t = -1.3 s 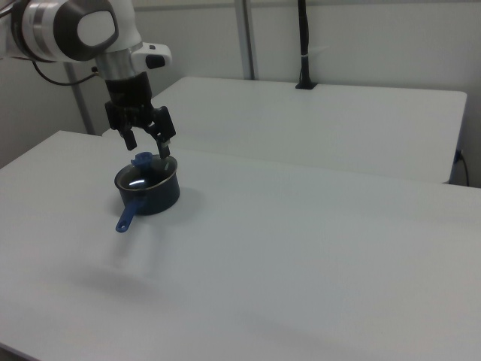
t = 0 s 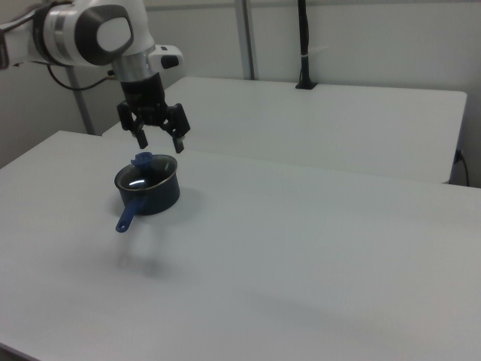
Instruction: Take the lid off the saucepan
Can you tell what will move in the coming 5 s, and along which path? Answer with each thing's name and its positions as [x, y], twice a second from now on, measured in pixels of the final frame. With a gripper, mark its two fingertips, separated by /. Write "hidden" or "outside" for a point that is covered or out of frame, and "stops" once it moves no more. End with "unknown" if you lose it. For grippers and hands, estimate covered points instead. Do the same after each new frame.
glass lid with blue knob: [146, 171] [146, 171] [146, 171] [146, 171] [148, 171] [150, 171] [155, 166] [164, 162] [209, 177] [213, 224] [212, 250]
gripper: [180, 151]/[147, 147] [169, 141]/[138, 140] [150, 148]/[122, 147] [156, 156]/[130, 156] [155, 160]/[135, 159] [154, 163]/[137, 162] [154, 157]/[137, 157] [167, 151]/[150, 150] [213, 163]/[194, 161] [232, 212]/[210, 211] [218, 240]/[196, 239]

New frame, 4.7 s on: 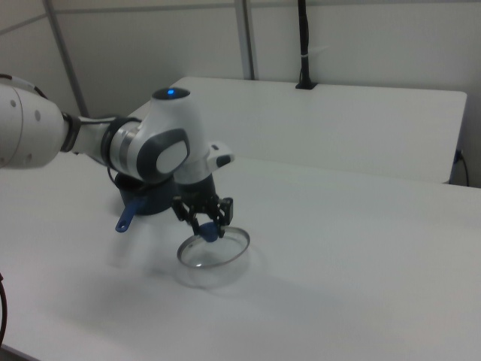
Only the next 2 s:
gripper: [223, 234]/[200, 232] [220, 240]/[197, 238] [213, 222]/[179, 218] [187, 164]/[154, 158] unknown

